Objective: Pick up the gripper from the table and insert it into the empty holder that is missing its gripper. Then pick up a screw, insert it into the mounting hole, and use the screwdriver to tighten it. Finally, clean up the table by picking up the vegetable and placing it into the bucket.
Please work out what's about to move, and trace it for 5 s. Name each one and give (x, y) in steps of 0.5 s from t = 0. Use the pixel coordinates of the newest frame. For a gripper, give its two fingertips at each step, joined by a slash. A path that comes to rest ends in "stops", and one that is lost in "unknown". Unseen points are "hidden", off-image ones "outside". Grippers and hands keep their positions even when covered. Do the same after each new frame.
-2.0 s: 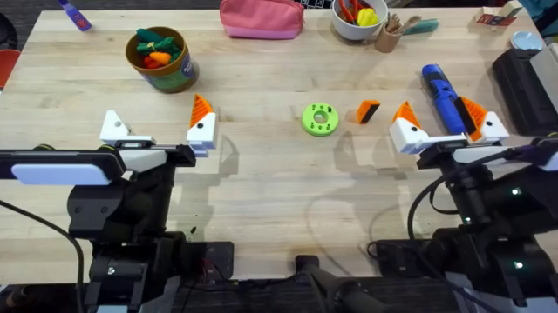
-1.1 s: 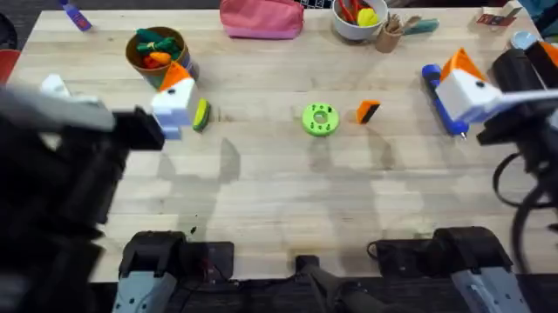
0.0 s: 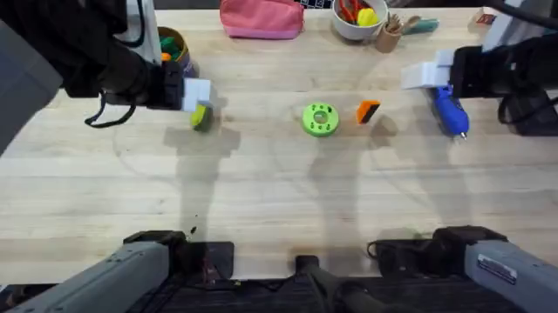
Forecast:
left gripper: (122, 103)/(197, 103) (160, 121)/(214, 126) (175, 120)/(206, 127) (186, 118)/(200, 125) (181, 106)/(200, 113) (159, 91)/(186, 93) (133, 89)/(209, 90) (127, 83)/(208, 85) (113, 67)/(206, 70) (89, 46)/(203, 57) (127, 82)/(229, 94)

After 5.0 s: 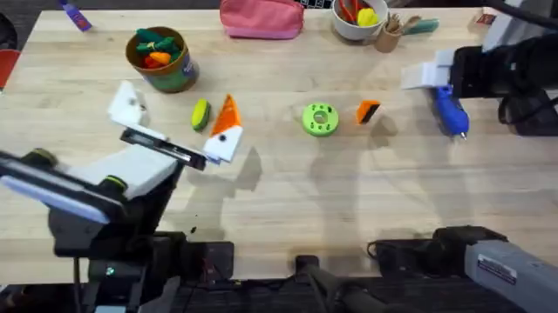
left gripper: (127, 82)/(229, 94) (185, 93)/(269, 139) (223, 118)/(284, 170) (232, 126)/(288, 187) stops
right gripper: (418, 85)/(491, 85) (418, 85)/(491, 85) (418, 85)/(491, 85) (418, 85)/(491, 85) (418, 85)/(491, 85) (417, 84)/(488, 84) (413, 81)/(482, 81) (367, 84)/(418, 80) (349, 97)/(394, 94) (353, 109)/(390, 107) (356, 111)/(380, 110)

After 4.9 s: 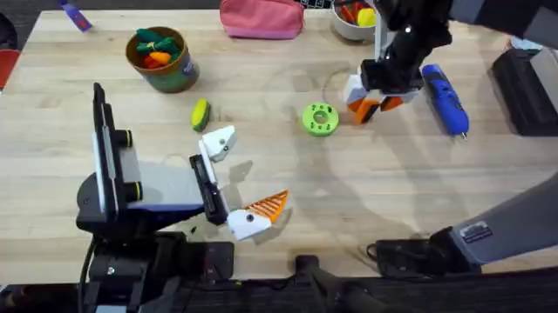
orange gripper finger piece: (368, 111) (366, 110) (362, 70) (325, 70) (293, 85) (279, 109) (266, 133) (255, 148) (247, 150) (242, 149) (239, 148)
right gripper: (354, 110)/(382, 110) (362, 111)/(371, 112) (360, 71)/(370, 76) (327, 71)/(333, 79) (297, 85)/(302, 96) (286, 107)/(291, 117) (274, 128)/(280, 138) (264, 141)/(270, 152) (256, 143)/(263, 153) (253, 142)/(259, 153) (247, 141)/(253, 152)

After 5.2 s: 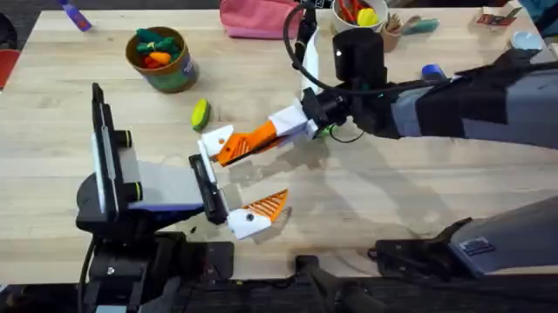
left gripper: (233, 126)/(289, 189) (233, 125)/(289, 187) (231, 124)/(287, 185) (266, 141)/(289, 190) stops
right gripper: (244, 141)/(250, 151) (238, 133)/(245, 146) (237, 132)/(244, 145) (233, 130)/(255, 143) (236, 121)/(260, 140) (292, 106)/(323, 123) (317, 93)/(364, 102) (310, 94)/(350, 109) (313, 101)/(347, 114) (318, 107)/(343, 116) (322, 110)/(339, 117)

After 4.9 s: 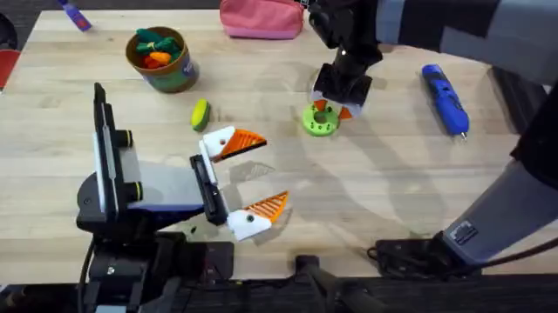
small black screw: (330, 110) (330, 110) (330, 110) (330, 110) (332, 93) (336, 59) hidden (237, 115) hidden hidden hidden
right gripper: (322, 110)/(339, 117) (323, 110)/(339, 116) (323, 109)/(337, 114) (326, 110)/(334, 113) (330, 92)/(335, 94) (322, 62)/(327, 63) (265, 85)/(270, 88) (237, 114)/(241, 118) (227, 125)/(232, 127) (219, 136)/(224, 138) (219, 137)/(224, 139)

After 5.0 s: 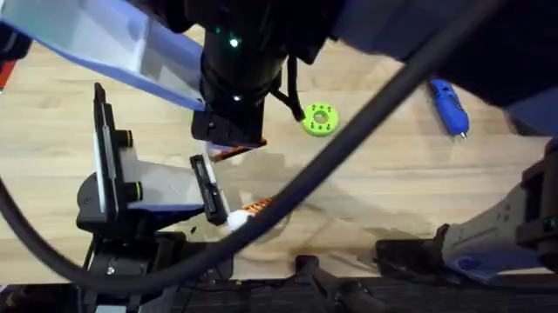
orange gripper finger piece: (237, 143) (237, 143) (237, 143) (237, 143) (237, 143) (237, 143) (237, 143) (237, 143) (237, 143) (244, 157) (249, 167)
small black screw: hidden hidden hidden hidden (222, 142) (222, 142) (222, 142) (222, 142) (222, 141) (227, 156) (231, 166)
left gripper: (267, 142)/(289, 190) (267, 142)/(289, 190) (267, 142)/(289, 190) (267, 142)/(289, 190) (267, 142)/(289, 190) (267, 142)/(289, 190) (267, 142)/(289, 190) (267, 142)/(289, 190) (266, 141)/(289, 189) (272, 153)/(282, 174) (276, 162)/(277, 164)
right gripper: (219, 137)/(224, 139) (220, 139)/(225, 141) (220, 140)/(225, 142) (216, 138)/(223, 143) (200, 125)/(216, 143) (245, 110)/(261, 130) (329, 100)/(348, 112) (378, 93)/(410, 100) (388, 92)/(435, 97) (393, 91)/(453, 96) (416, 76)/(487, 80)

